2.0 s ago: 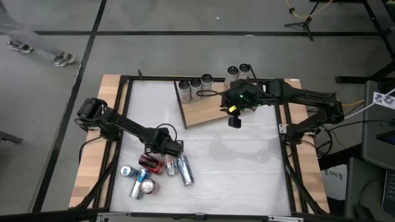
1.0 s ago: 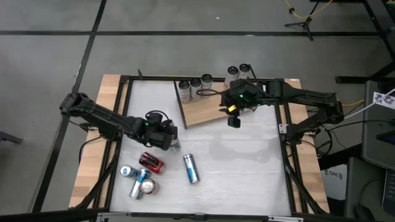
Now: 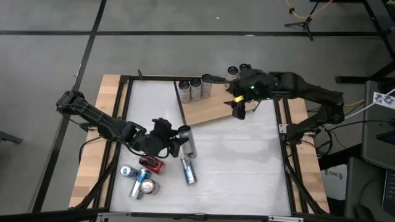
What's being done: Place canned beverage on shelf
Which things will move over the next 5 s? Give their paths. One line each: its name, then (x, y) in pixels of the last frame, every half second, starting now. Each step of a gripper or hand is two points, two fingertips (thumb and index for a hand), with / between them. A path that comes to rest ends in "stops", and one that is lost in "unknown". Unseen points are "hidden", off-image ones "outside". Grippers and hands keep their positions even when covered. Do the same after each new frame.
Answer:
silver can with dark lid: (187, 141) (200, 121) (208, 106) (210, 104) (216, 105) (220, 101) (220, 101) stops
blue and silver can: (189, 170) (183, 171) (177, 173) (173, 174) stops
robot's left gripper: (182, 132)/(187, 137) (195, 107)/(202, 115) (203, 97)/(210, 105) (205, 97)/(212, 104) (210, 99)/(217, 107) (217, 94)/(225, 100) (216, 93)/(224, 98) (217, 94)/(226, 101) stops
robot's right gripper: (224, 103)/(226, 91) (227, 92)/(231, 81) (227, 92)/(231, 81) (222, 96)/(226, 85) (222, 92)/(227, 81) (228, 83)/(234, 72) stops

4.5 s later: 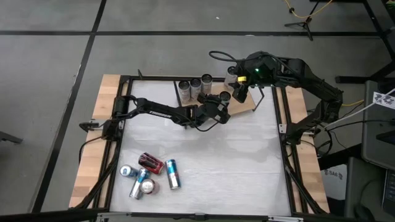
robot's left gripper: (219, 95)/(229, 103) (218, 94)/(228, 102) (219, 94)/(229, 103) (217, 94)/(228, 103) (198, 90)/(208, 102) (184, 95)/(193, 108) (186, 102)/(195, 115) stops
robot's right gripper: (229, 84)/(234, 74) (229, 84)/(235, 74) (229, 84)/(235, 74) (229, 84)/(235, 74) (230, 82)/(238, 76) (221, 93)/(229, 89) (221, 96)/(229, 91) (221, 96)/(229, 90) (222, 99)/(229, 93) (220, 98)/(227, 93) (220, 96)/(227, 91)

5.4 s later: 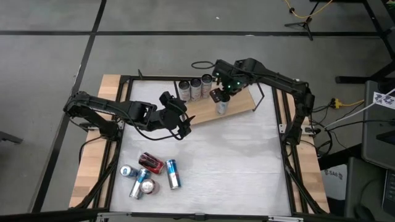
silver can with dark lid: (222, 103) (222, 103) (222, 103) (222, 103) (222, 103) (222, 103) (222, 103) (222, 103) (222, 103) (223, 101) (224, 95)

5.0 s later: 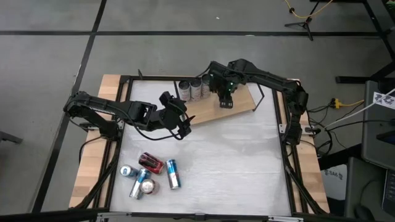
silver can with dark lid: (224, 95) (223, 92) (221, 89) (220, 86) (220, 84) stops
human hand: outside outside outside (242, 221)/(241, 211) (241, 220)/(240, 209) (241, 221)/(241, 210) (241, 220)/(240, 210) (240, 219)/(239, 208) (239, 218)/(238, 207) (238, 217)/(237, 205) (237, 215)/(236, 203)
robot's right gripper: (222, 99)/(222, 90) (224, 91)/(224, 81) (223, 90)/(222, 81) (223, 88)/(221, 78) (222, 87)/(220, 77) (222, 86)/(220, 77) (224, 88)/(222, 78) (221, 87)/(219, 77) (221, 87)/(219, 77) (221, 87)/(219, 77) (220, 86)/(217, 73)

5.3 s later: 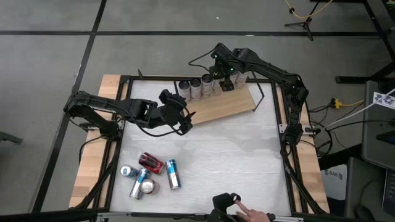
robot's left gripper: (186, 99)/(195, 112) (186, 99)/(194, 112) (184, 107)/(190, 122) (182, 127)/(186, 142) (174, 139)/(182, 149) (173, 164)/(185, 168) (170, 173)/(183, 177) (169, 176)/(183, 178) (169, 177)/(182, 180) (172, 176)/(185, 178) (176, 173)/(185, 175)
robot's right gripper: (219, 83)/(217, 70) (220, 82)/(218, 69) (219, 86)/(218, 71) (213, 120)/(212, 105) (220, 145)/(216, 129) (231, 153)/(226, 138) (247, 161)/(239, 146) (254, 160)/(246, 145) stops

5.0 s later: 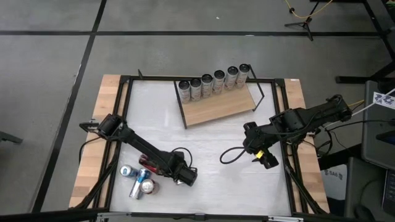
blue and silver can: (178, 171) (185, 174) (186, 185) (177, 185) (167, 184) (167, 184) (169, 179) stops
robot's left gripper: (176, 173)/(185, 175) (182, 174)/(191, 178) (182, 186)/(190, 190) (168, 186)/(177, 190) (160, 187)/(170, 190) (160, 186)/(170, 190) (163, 182)/(175, 186) (167, 177)/(179, 180) (171, 171)/(182, 173) (174, 163)/(181, 166) (167, 155)/(168, 164)

